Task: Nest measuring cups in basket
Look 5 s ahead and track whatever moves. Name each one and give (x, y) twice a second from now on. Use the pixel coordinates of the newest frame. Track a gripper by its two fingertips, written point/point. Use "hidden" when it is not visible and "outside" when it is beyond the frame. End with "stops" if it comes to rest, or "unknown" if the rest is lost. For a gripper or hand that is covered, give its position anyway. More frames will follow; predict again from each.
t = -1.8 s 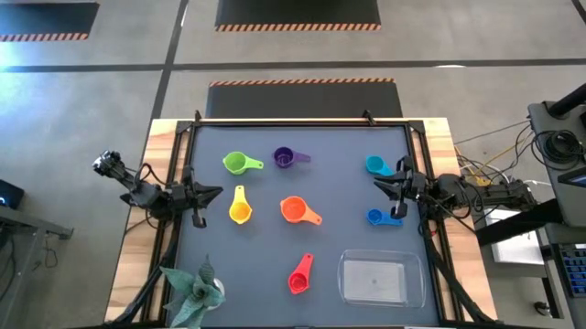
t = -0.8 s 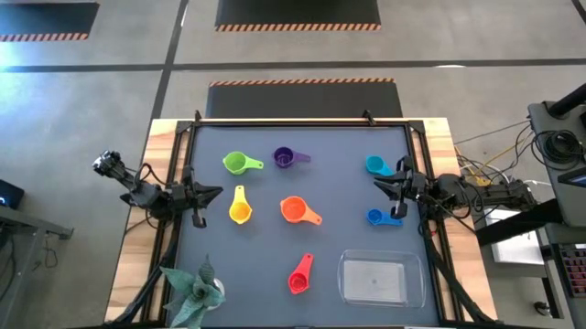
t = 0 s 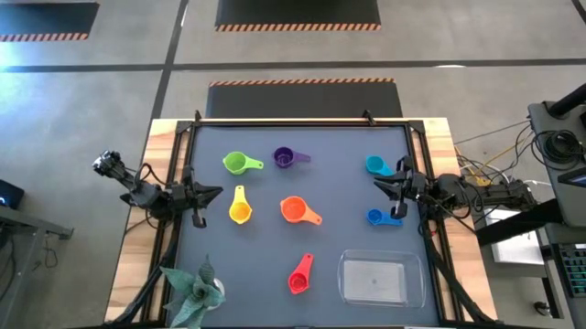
robot's left gripper: (222, 189)/(222, 189) (222, 189)/(222, 189) (222, 189)/(222, 189) (222, 189)/(222, 189) (222, 189)/(222, 189) (222, 189)/(222, 189) (222, 189)/(222, 189) (222, 188)/(222, 188) (213, 167)/(213, 167) (221, 163)/(222, 164) (241, 152)/(247, 159)

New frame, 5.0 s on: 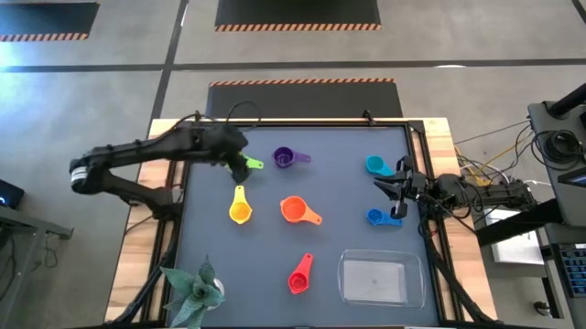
green measuring cup: (241, 163) (241, 163) (241, 163) (247, 159) (260, 158) (286, 180) (298, 194) (301, 204) (298, 207) stops
robot's left gripper: (241, 152)/(247, 159) (240, 157)/(246, 165) (238, 161)/(244, 171) (238, 170)/(240, 172) (266, 171)/(266, 171) (293, 195)/(293, 195) (299, 208)/(299, 208) (298, 214)/(298, 215) (291, 203)/(291, 211) (286, 168)/(287, 176) (289, 160)/(292, 168)

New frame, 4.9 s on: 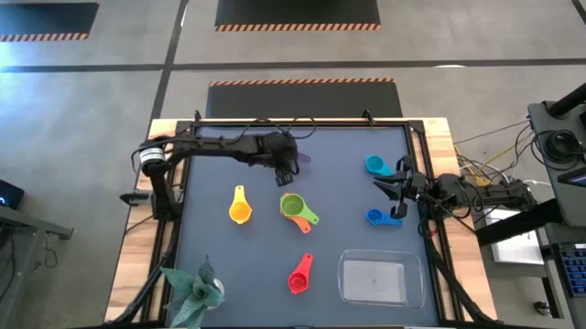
purple measuring cup: (289, 157) (289, 157) (294, 161) (301, 196) (297, 204) stops
robot's left gripper: (288, 159)/(291, 167) (288, 164)/(289, 168) (294, 174)/(294, 174) (294, 204)/(294, 204) (290, 210)/(289, 214) (291, 207)/(290, 214) (287, 199)/(286, 205) (272, 190)/(272, 196) (260, 177)/(261, 182) (260, 167)/(262, 171) (247, 180)/(249, 184)
robot's right gripper: (374, 182)/(374, 180) (374, 182)/(374, 180) (374, 182)/(374, 180) (374, 182)/(374, 180) (374, 182)/(374, 180) (374, 182)/(374, 180) (374, 182)/(374, 180) (374, 182)/(374, 180) (383, 174)/(383, 172) (383, 182)/(382, 180) (354, 193)/(354, 191)

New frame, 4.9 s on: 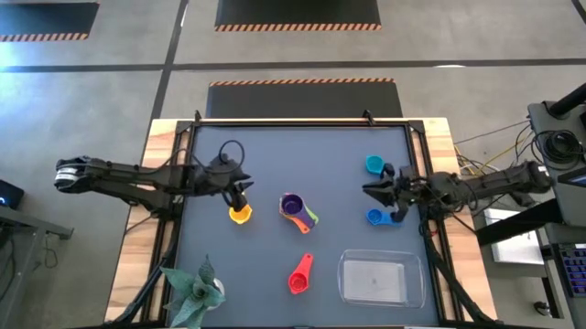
yellow measuring cup: (240, 207) (240, 207) (240, 207) (244, 209) (251, 211) (258, 213) (271, 218) (279, 222) (280, 224) (280, 225) (284, 232)
robot's left gripper: (251, 178)/(253, 182) (239, 186)/(241, 190) (233, 198)/(235, 201) (233, 199)/(237, 205) (238, 204)/(239, 205) (254, 204)/(254, 204) (272, 212)/(272, 212) (283, 217)/(283, 217) (281, 219)/(281, 219) (280, 221)/(280, 221) (273, 211)/(272, 215)
robot's right gripper: (360, 191)/(360, 189) (334, 200)/(335, 198) (333, 201)/(334, 199) (333, 202)/(333, 200) (333, 201)/(333, 198) (333, 201)/(333, 198) (329, 193)/(329, 190) (306, 211)/(307, 196) (287, 227)/(286, 211) (285, 225)/(284, 217) (288, 218)/(288, 214)

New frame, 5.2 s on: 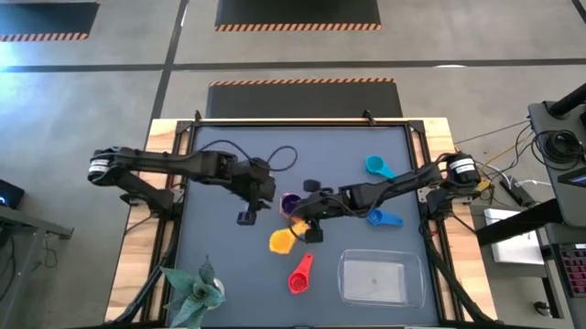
yellow measuring cup: (287, 238) (293, 244) (298, 249) (297, 249) (295, 248) (293, 239) (294, 211) (298, 201) stops
robot's right gripper: (290, 213)/(290, 213) (298, 219)/(298, 219) (305, 246)/(305, 245) (298, 253)/(295, 241) (297, 250)/(295, 242) (292, 241)/(292, 240) (298, 206)/(298, 205) (299, 203)/(300, 199) (299, 199)/(300, 191) (304, 208)/(304, 200) (304, 206)/(304, 205)

